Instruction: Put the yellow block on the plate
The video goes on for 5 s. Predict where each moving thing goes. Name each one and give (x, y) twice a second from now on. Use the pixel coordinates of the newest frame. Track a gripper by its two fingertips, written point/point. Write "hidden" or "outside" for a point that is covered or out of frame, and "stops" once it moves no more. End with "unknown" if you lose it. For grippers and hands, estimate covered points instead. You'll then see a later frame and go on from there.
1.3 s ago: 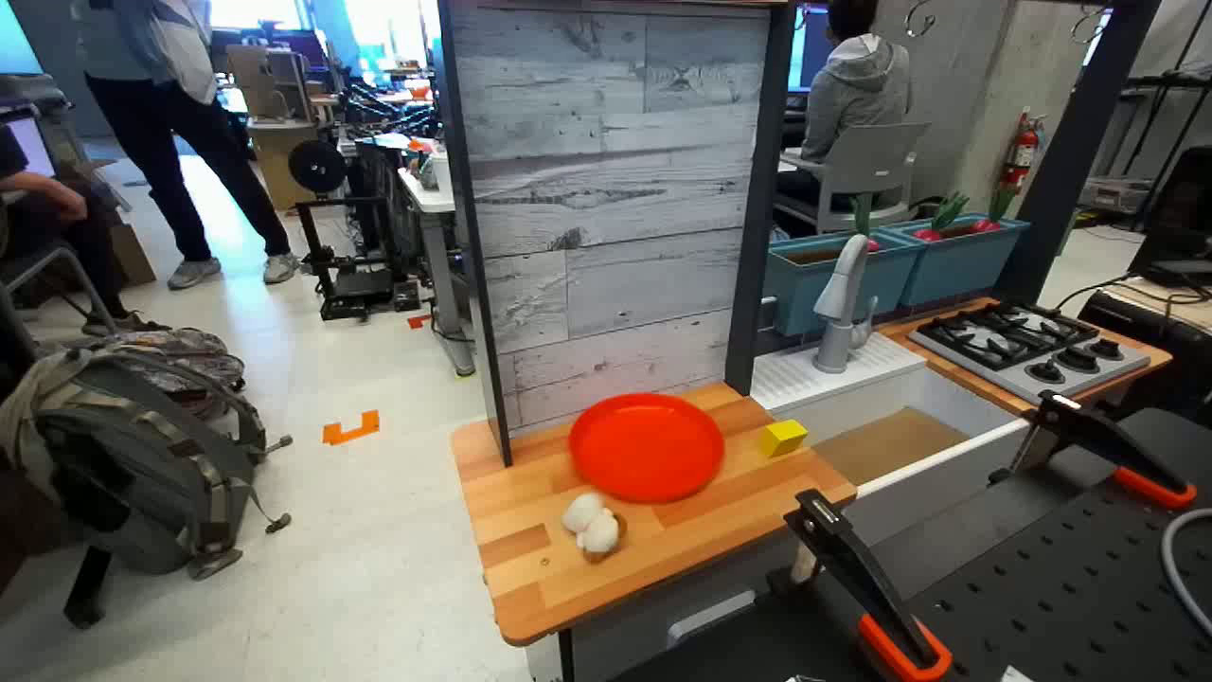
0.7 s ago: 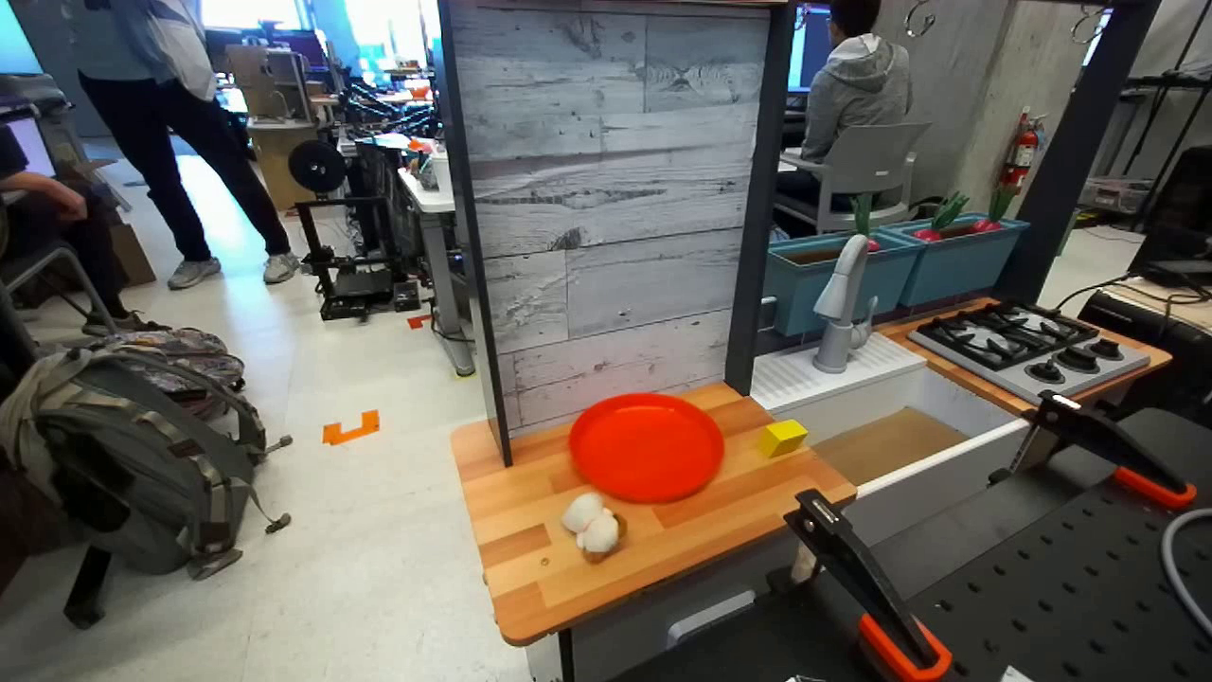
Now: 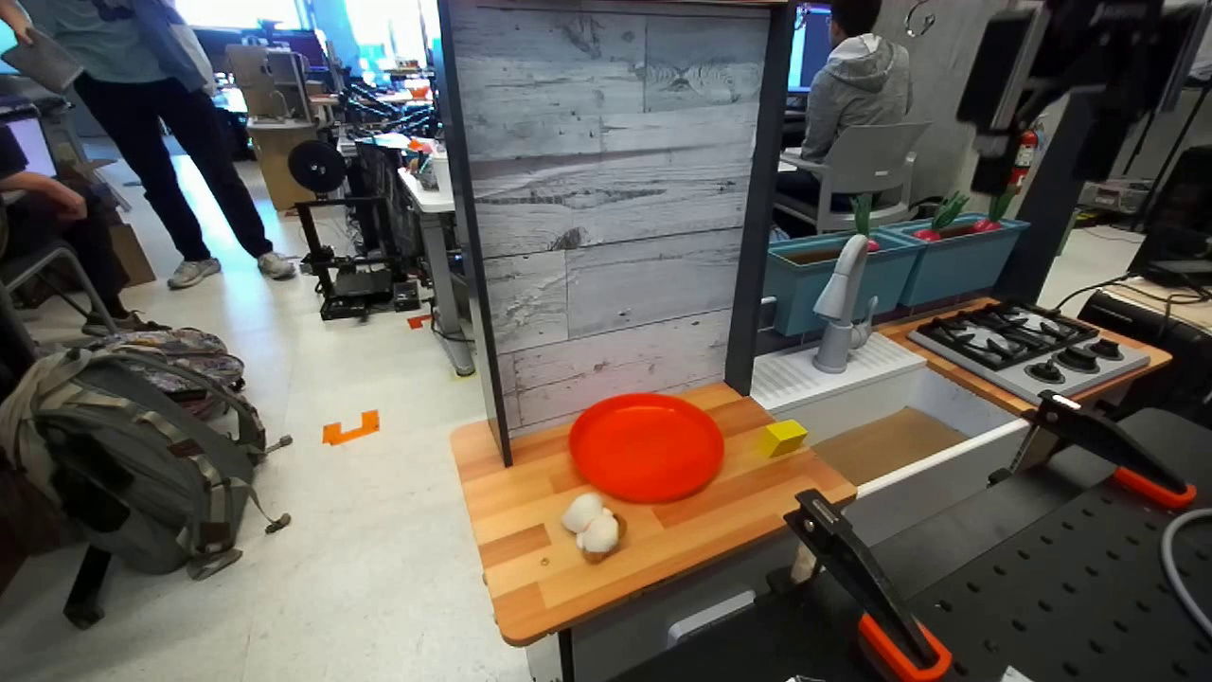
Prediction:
yellow block: (782, 438) (782, 438) (782, 438) (782, 438) (782, 438) (782, 438) (782, 438) (780, 435) (749, 420) (704, 398) (678, 408)
gripper: (1085, 181)/(992, 196) (961, 309)/(876, 316) (894, 364)/(813, 372) (893, 368)/(813, 376) (886, 400)/(808, 409) (862, 424)/(789, 434) (822, 429)/(759, 437) (794, 433)/(763, 437) (763, 399)/(730, 403) (707, 370)/(671, 373) (687, 411)/(653, 414)

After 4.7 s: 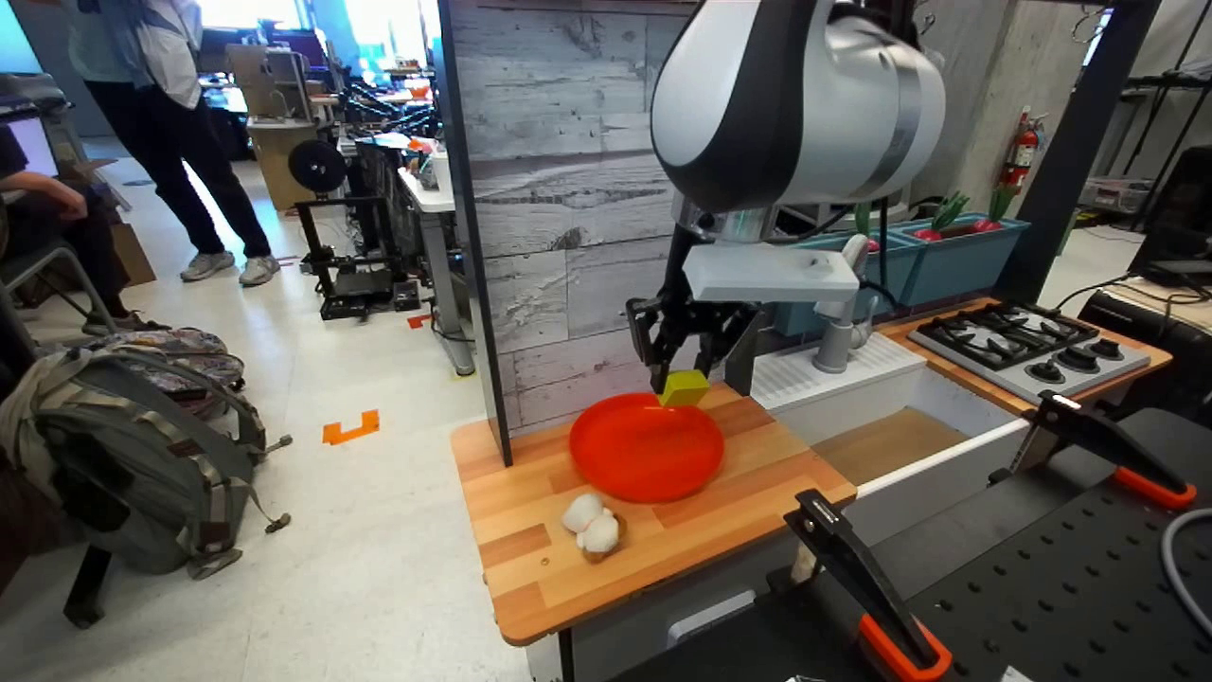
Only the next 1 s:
yellow block: (684, 388) (672, 425) (667, 438)
gripper: (694, 386)/(659, 389) (683, 428)/(651, 431) (684, 433)/(633, 437)

